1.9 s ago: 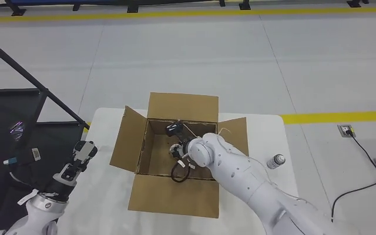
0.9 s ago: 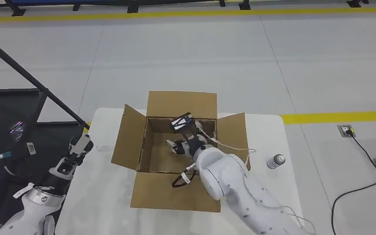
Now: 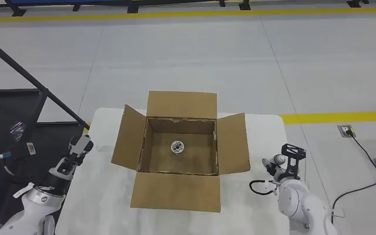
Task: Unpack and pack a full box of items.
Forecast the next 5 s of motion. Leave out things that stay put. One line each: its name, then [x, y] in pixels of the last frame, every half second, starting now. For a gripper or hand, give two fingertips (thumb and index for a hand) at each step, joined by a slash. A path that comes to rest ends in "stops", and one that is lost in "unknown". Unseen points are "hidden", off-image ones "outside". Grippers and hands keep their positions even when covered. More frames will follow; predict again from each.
spray can: [276, 162] [276, 161] [242, 144] [209, 127] [192, 137] [198, 144] [199, 144] [199, 144] [199, 144] hidden hidden
robot's left gripper: [85, 139]/[87, 137] [85, 139]/[87, 137] [85, 139]/[87, 137] [85, 139]/[87, 137] [85, 139]/[87, 137] [85, 139]/[87, 137] [72, 138]/[74, 134] [97, 141]/[110, 137] [120, 142]/[136, 142] [132, 143]/[150, 144] [145, 146]/[164, 147]
robot's right gripper: [261, 159]/[295, 171] [266, 157]/[284, 163] [275, 140]/[284, 142] [197, 120]/[206, 116] [188, 140]/[195, 136] [185, 148]/[203, 138] [180, 142]/[209, 130] [198, 140]/[231, 128] [240, 144]/[258, 141] [221, 155]/[231, 138] [191, 157]/[201, 139]

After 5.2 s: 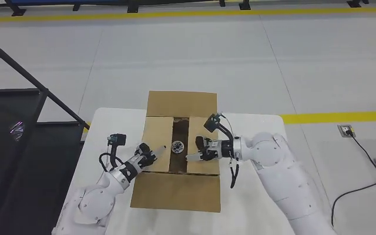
robot's left gripper: [146, 147]/[165, 147] [144, 147]/[163, 146] [114, 155]/[131, 159] [117, 181]/[132, 186] [136, 190]/[148, 200] [139, 187]/[145, 193] [140, 177]/[144, 185] [139, 163]/[146, 168] [145, 150]/[159, 150] [149, 148]/[164, 149] [150, 147]/[166, 146]
robot's right gripper: [187, 159]/[197, 141] [182, 165]/[194, 146] [184, 153]/[199, 134] [200, 118]/[220, 114] [208, 103]/[227, 106] [203, 107]/[215, 109] [211, 110]/[215, 108] [213, 111]/[216, 105] [209, 129]/[209, 117] [204, 130]/[205, 132] [198, 135]/[201, 138]

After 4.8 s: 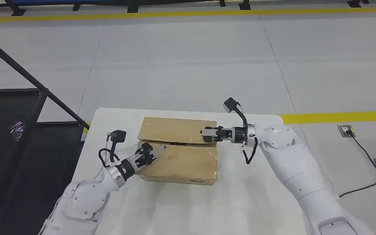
clear tape strip: [122, 149] [122, 149] [122, 149] [122, 149] [122, 149] [122, 149] [109, 145] [90, 137] [110, 135] [142, 133] [167, 144]
robot's left gripper: [149, 147]/[165, 147] [151, 147]/[167, 147] [132, 138]/[144, 133] [107, 136]/[115, 127] [110, 166]/[109, 149] [128, 156]/[123, 135] [122, 143]/[112, 125] [109, 135]/[101, 122] [126, 130]/[129, 121] [148, 126]/[158, 120] [159, 125]/[171, 118]
robot's right gripper: [202, 132]/[204, 134] [199, 137]/[202, 142] stops

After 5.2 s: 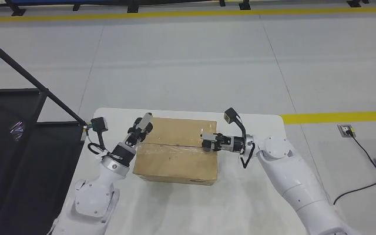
robot's left gripper: [146, 121]/[150, 114] [118, 138]/[116, 133] [138, 140]/[138, 130] [141, 139]/[140, 130] [141, 131]/[138, 118] [142, 133]/[141, 118] [140, 133]/[138, 118] [142, 144]/[141, 132] [143, 144]/[141, 132] [141, 144]/[136, 132] [120, 147]/[114, 132]
robot's right gripper: [202, 135]/[204, 144] [205, 131]/[206, 137] [216, 125]/[213, 131] [217, 132]/[209, 139] [197, 141]/[197, 146] [186, 140]/[192, 146] [183, 138]/[195, 145] [184, 136]/[194, 144] [166, 138]/[180, 148] [153, 135]/[167, 146] [153, 133]/[167, 144]

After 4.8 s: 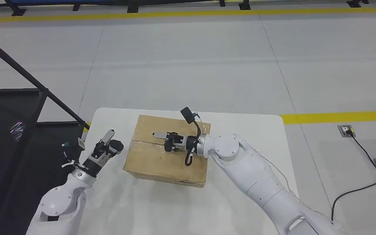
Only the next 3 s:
cardboard box: [169, 150] [175, 151] [180, 151] stops
clear tape strip: [168, 147] [175, 149] [179, 150] stops
robot's left gripper: [119, 143]/[112, 130] [131, 148]/[124, 133] [140, 151]/[134, 137] [137, 149]/[130, 135] [133, 145]/[125, 131] stops
robot's right gripper: [154, 133]/[167, 144] [152, 132]/[164, 144] [146, 137]/[158, 149] [152, 139]/[165, 149] [169, 137]/[179, 147] [185, 136]/[196, 148] [199, 133]/[208, 147]

